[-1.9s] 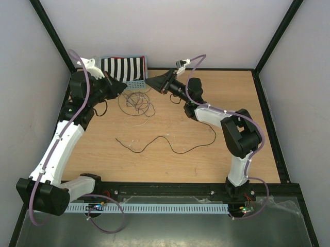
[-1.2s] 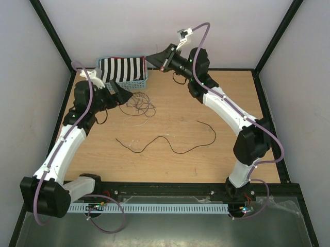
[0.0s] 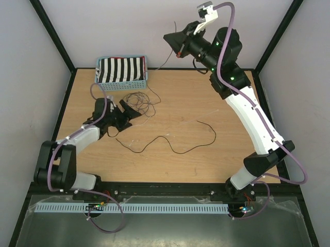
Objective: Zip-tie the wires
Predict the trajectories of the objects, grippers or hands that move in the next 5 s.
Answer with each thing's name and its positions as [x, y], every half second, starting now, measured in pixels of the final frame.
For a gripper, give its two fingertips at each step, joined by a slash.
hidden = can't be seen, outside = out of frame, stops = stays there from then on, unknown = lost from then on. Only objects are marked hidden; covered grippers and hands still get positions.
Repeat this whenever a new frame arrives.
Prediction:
grey wire: [153, 85] [159, 85] [162, 88] [178, 98] [189, 105] [177, 95] [173, 93] [177, 98] [168, 92] [168, 95] [169, 98]
robot's left gripper: [131, 124]/[140, 114] [134, 113]/[141, 103] [135, 107]/[142, 98] [141, 101]/[143, 98] [139, 99]/[139, 99] [134, 111]/[139, 104] [127, 107]/[135, 98] [139, 125]/[147, 116] [142, 132]/[152, 121] [145, 125]/[154, 115] [150, 124]/[159, 115]
robot's right gripper: [166, 35]/[166, 35] [177, 41]/[177, 41] [181, 49]/[181, 49] [182, 61]/[182, 61] [205, 63]/[205, 63] [195, 55]/[195, 55] [181, 56]/[181, 56] [178, 58]/[178, 58] [175, 58]/[175, 58] [175, 61]/[175, 61] [175, 61]/[175, 61]

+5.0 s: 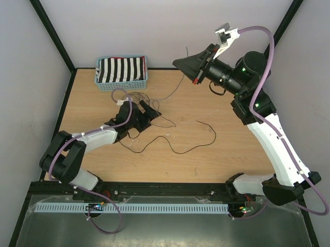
grey wire: [169, 98] [170, 97] [170, 98] [171, 98] [169, 101] [168, 114] [167, 136] [168, 142] [172, 146] [173, 149] [174, 150]
robot's left gripper: [151, 124]/[160, 114] [157, 123]/[161, 118] [158, 123]/[163, 118] [161, 123]/[164, 121] [162, 123]/[162, 123] [130, 121]/[131, 121] [116, 130]/[116, 130] [116, 135]/[117, 135] [120, 138]/[120, 138] stops
robot's right gripper: [175, 61]/[175, 61] [174, 60]/[174, 60] [174, 60]/[174, 60] [174, 60]/[174, 60] [175, 60]/[175, 60] [193, 78]/[193, 78] [211, 108]/[211, 108] [219, 117]/[219, 117] [220, 126]/[220, 126] [217, 133]/[217, 133] [214, 131]/[215, 131]

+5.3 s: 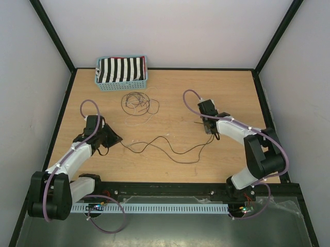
thin purple wire: [140, 103] [140, 103] [140, 103] [140, 103] [140, 103] [140, 103] [138, 101] [138, 90] [144, 80] [154, 75] [157, 71]
robot's left gripper: [120, 140]/[121, 139] [119, 140]/[123, 137] [111, 130]/[123, 124] [108, 119]/[121, 111] [109, 119]/[122, 111] [109, 120]/[122, 111] [108, 120]/[121, 111] [106, 114]/[117, 105] [109, 95]/[120, 89] [120, 80]/[132, 81] [129, 85]/[142, 88]
robot's right gripper: [212, 130]/[215, 130] [204, 129]/[215, 126] [200, 118]/[216, 114] [176, 104]/[190, 100] [146, 104]/[157, 101] [143, 109]/[147, 108] [143, 95]/[143, 95] [138, 58]/[138, 58] [143, 50]/[143, 50] [151, 43]/[151, 43] [163, 38]/[163, 38]

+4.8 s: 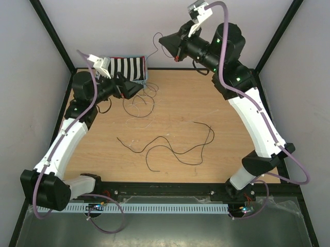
thin purple wire: [156, 70] [158, 73] [161, 75] [166, 82] [170, 88] [168, 90] [181, 110] [186, 125] [186, 130] [187, 133] [188, 134]
robot's left gripper: [129, 82]/[141, 85] [134, 100]/[146, 104] [144, 104]/[156, 114] [150, 100]/[158, 106] [156, 99]/[156, 99] [120, 104]/[120, 104] [103, 122]/[103, 122] [126, 132]/[126, 132] [126, 141]/[126, 141] [125, 148]/[129, 145] [117, 145]/[127, 138]
robot's right gripper: [161, 39]/[161, 39] [165, 38]/[165, 38] [168, 42]/[168, 42] [174, 48]/[174, 48] [187, 58]/[187, 58] [220, 75]/[220, 75] [262, 96]/[262, 96] [256, 113]/[256, 113] [253, 116]/[256, 117] [239, 110]/[250, 112] [225, 103]/[237, 106]

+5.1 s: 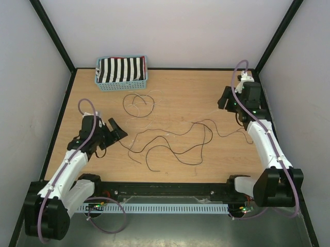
dark brown wire: [139, 104] [139, 104] [139, 104] [139, 104] [138, 102] [140, 84] [149, 91] [156, 103] [159, 106] [163, 107] [162, 105]
robot's left gripper: [114, 142]/[126, 134] [114, 115]/[127, 109] [124, 98]/[135, 94] [130, 104]/[137, 103] [134, 100]/[134, 100] [129, 71]/[129, 71] [139, 85]/[139, 85] [146, 98]/[146, 98] [150, 102]/[150, 102] [152, 103]/[152, 103] [151, 107]/[151, 107]
robot's right gripper: [218, 102]/[230, 103] [195, 100]/[206, 100] [194, 99]/[205, 99] [195, 98]/[207, 98] [196, 98]/[207, 98] [189, 96]/[199, 96] [175, 89]/[183, 86] [166, 91]/[172, 86] [159, 100]/[164, 96] [159, 103]/[160, 102] [165, 101]/[165, 101]

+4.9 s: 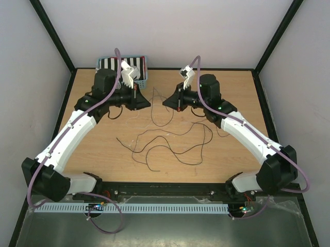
dark brown wire: [161, 107] [165, 104] [171, 117] [177, 130] [177, 133] [176, 136] [171, 132] [176, 127] stops
robot's left gripper: [150, 104]/[151, 104] [149, 123]/[149, 124] [136, 130]/[136, 130] [134, 138]/[134, 138] [135, 145]/[135, 145] [134, 147]/[136, 146] [129, 146]/[136, 144] [131, 124]/[141, 123] [154, 104]/[164, 106] [168, 104]/[176, 108] [178, 108]/[184, 112]
robot's right gripper: [163, 103]/[163, 103] [186, 83]/[186, 83] [227, 108]/[227, 108] [231, 116]/[231, 116] [231, 117]/[231, 117] [228, 122]/[228, 122] [224, 119]/[233, 120] [214, 108]/[230, 109] [201, 109]/[215, 110] [205, 101]/[219, 103] [206, 101]/[221, 102]

